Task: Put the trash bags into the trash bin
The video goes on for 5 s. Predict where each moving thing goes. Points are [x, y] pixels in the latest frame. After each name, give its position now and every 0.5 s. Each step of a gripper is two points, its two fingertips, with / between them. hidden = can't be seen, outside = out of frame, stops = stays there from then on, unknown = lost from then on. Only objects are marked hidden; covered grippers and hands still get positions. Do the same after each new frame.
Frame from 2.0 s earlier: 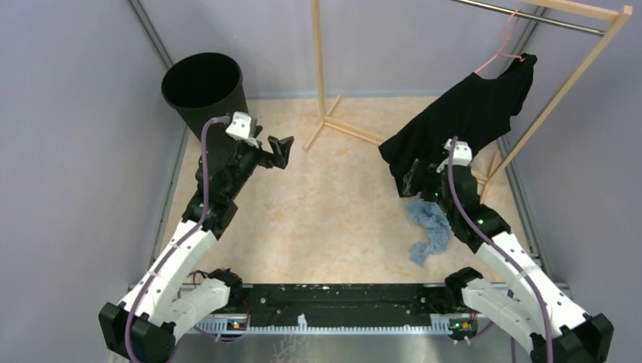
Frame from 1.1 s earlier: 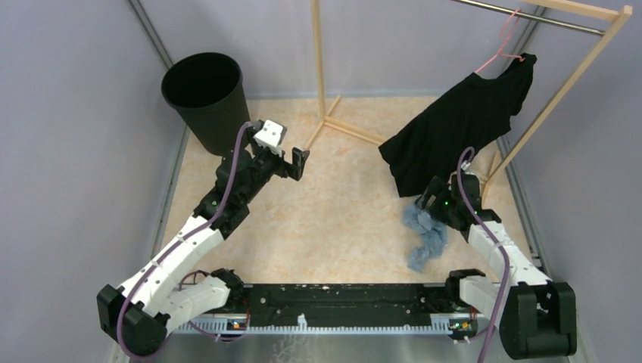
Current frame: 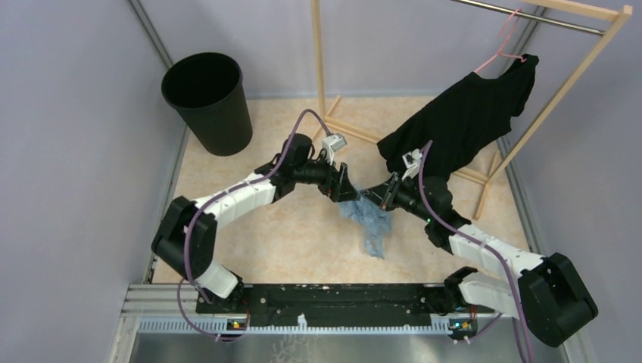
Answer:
blue plastic trash bag: [368, 218] [377, 201] [372, 199] [365, 196] [355, 191] [343, 176] [348, 181] [342, 172] [336, 169] [329, 165] [326, 160]
robot's left gripper: [349, 185]/[360, 196] [357, 192]/[365, 201] [358, 183]/[363, 195] [356, 184]/[359, 190] [344, 173]/[344, 173] [337, 165]/[337, 165] [342, 169]/[342, 169] [316, 154]/[316, 154] [327, 160]/[327, 160] [299, 151]/[299, 151] [306, 150]/[306, 150]
robot's right gripper: [361, 191]/[361, 191] [372, 180]/[372, 180] [371, 177]/[371, 177] [364, 175]/[364, 175] [365, 177]/[380, 176] [364, 187]/[381, 184] [371, 180]/[373, 180] [396, 188]/[396, 188] [409, 182]/[409, 182] [403, 185]/[409, 185] [341, 213]/[356, 203]

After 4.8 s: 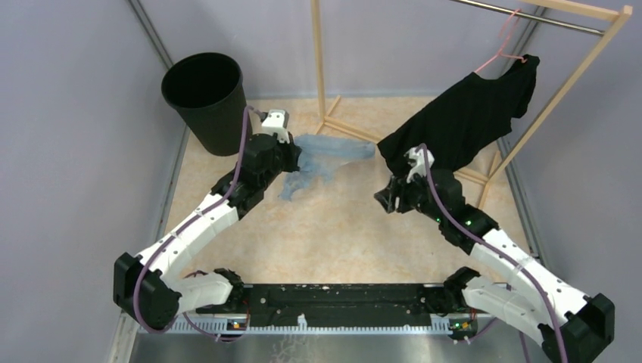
blue plastic trash bag: [323, 160] [329, 160] [330, 156] [331, 152] [322, 154] [313, 162] [326, 173] [342, 196] [346, 201] [351, 190] [352, 191]
robot's left gripper: [300, 149]/[300, 149] [309, 152]/[309, 152] [304, 146]/[304, 146] [307, 147]/[307, 147] [292, 145]/[292, 145] [274, 144]/[274, 144] [299, 142]/[299, 142] [314, 159]/[314, 159] [307, 157]/[325, 160] [327, 154]/[343, 172] [336, 170]/[347, 179]
robot's right gripper: [375, 194]/[389, 190] [322, 220]/[340, 212] [302, 205]/[323, 195] [288, 184]/[309, 175] [321, 199]/[321, 199] [350, 221]/[351, 221] [342, 227]/[364, 211] [315, 197]/[336, 184] [345, 189]/[345, 189] [351, 176]/[352, 176] [351, 176]/[351, 176]

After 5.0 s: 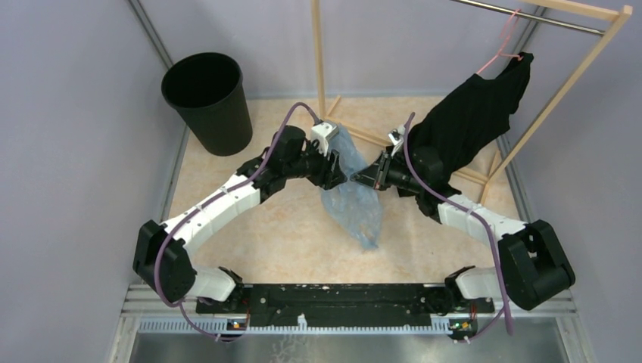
blue plastic trash bag: [352, 191] [349, 190] [344, 180] [339, 171] [334, 168] [337, 168] [343, 171] [349, 185] [355, 194] [356, 187] [342, 188]
robot's left gripper: [336, 171]/[347, 179] [335, 170]/[346, 177] [341, 173]/[341, 173] [334, 164]/[334, 164] [327, 161]/[327, 161] [331, 163]/[331, 163] [342, 168]/[342, 168] [339, 169]/[339, 169] [343, 174]/[343, 174] [344, 174]/[344, 174] [323, 166]/[323, 166]
robot's right gripper: [351, 176]/[351, 176] [349, 174]/[349, 174] [349, 178]/[352, 178] [339, 212]/[353, 205] [331, 218]/[340, 213] [346, 221]/[346, 221] [380, 195]/[381, 195] [364, 199]/[385, 189] [343, 163]/[364, 157] [348, 145]/[349, 145] [348, 143]/[348, 143]

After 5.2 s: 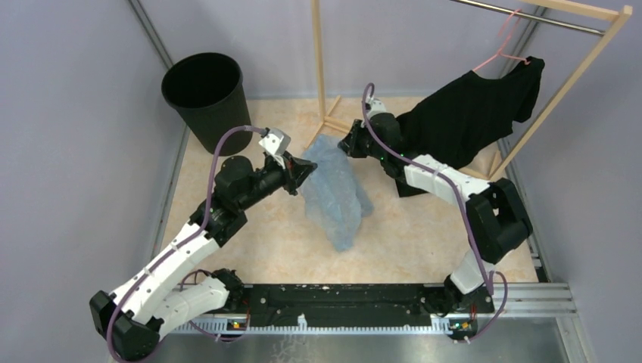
blue plastic trash bag: [335, 192] [322, 184] [311, 175] [309, 167] [319, 158] [329, 150] [331, 148] [319, 150] [299, 153] [289, 158] [285, 159]
robot's left gripper: [316, 163]/[316, 163] [298, 146]/[298, 146] [297, 145]/[297, 145] [297, 146]/[298, 146] [275, 140]/[305, 146] [287, 156]/[316, 158] [292, 171]/[316, 171] [293, 160]/[293, 160] [264, 142]/[264, 142] [263, 143]/[263, 143] [266, 147]/[266, 147]
robot's right gripper: [339, 144]/[341, 144] [346, 152]/[372, 144] [313, 184]/[336, 167] [317, 166]/[317, 166] [338, 144]/[338, 144] [345, 138]/[345, 138] [353, 126]/[353, 126] [350, 126]/[355, 130] [347, 159]/[367, 154] [325, 180]/[342, 174] [323, 173]/[335, 168]

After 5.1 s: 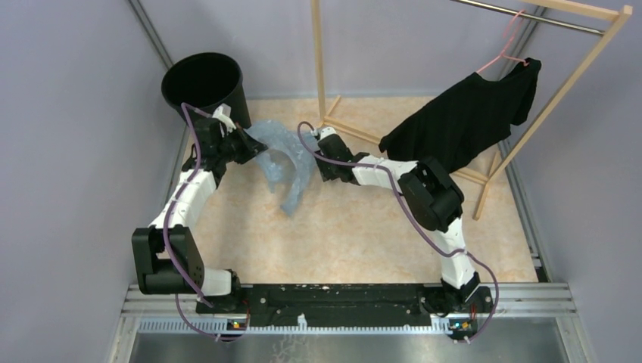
blue plastic trash bag: [285, 159] [289, 160] [302, 163] [310, 162] [311, 154] [287, 193] [296, 190] [305, 185] [329, 179] stops
robot's left gripper: [266, 147]/[266, 147] [273, 145]/[273, 145] [295, 144]/[295, 144] [298, 147]/[298, 147] [296, 155]/[296, 155] [291, 161]/[291, 161] [290, 162]/[290, 162] [288, 163]/[290, 161] [255, 180]/[275, 172] [295, 198]/[318, 192] [309, 160]/[341, 155]
robot's right gripper: [324, 174]/[333, 170] [336, 181]/[336, 181] [297, 170]/[297, 170] [302, 153]/[305, 153] [309, 159]/[333, 149] [337, 224]/[355, 208] [348, 216]/[373, 206] [358, 199]/[358, 199] [368, 175]/[368, 175] [360, 174]/[360, 174] [360, 171]/[360, 171]

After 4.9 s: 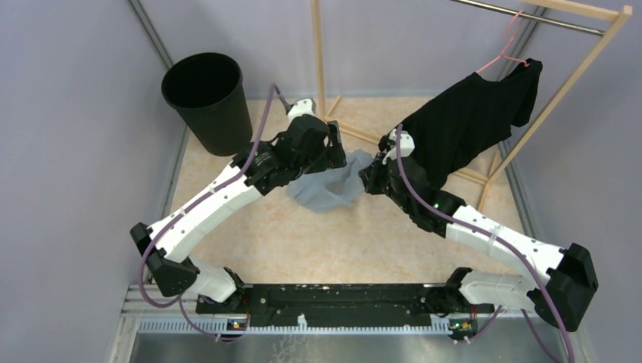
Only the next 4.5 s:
blue plastic trash bag: [328, 181] [329, 183] [330, 182] [330, 176] [305, 96] [308, 156] [303, 162] [289, 143] [280, 126] [288, 163]
robot's left gripper: [311, 160]/[342, 155] [300, 161]/[329, 160] [308, 152]/[319, 152] [284, 192]/[284, 192] [275, 62]/[275, 62] [289, 209]/[289, 209] [239, 88]/[239, 88] [263, 172]/[263, 172] [226, 135]/[226, 135] [282, 152]/[282, 152]
robot's right gripper: [360, 171]/[360, 171] [362, 172]/[362, 172] [362, 174]/[362, 174] [356, 191]/[356, 191] [340, 74]/[340, 74] [344, 212]/[344, 212] [361, 73]/[361, 73] [341, 182]/[341, 182] [345, 126]/[345, 126] [315, 152]/[315, 152]

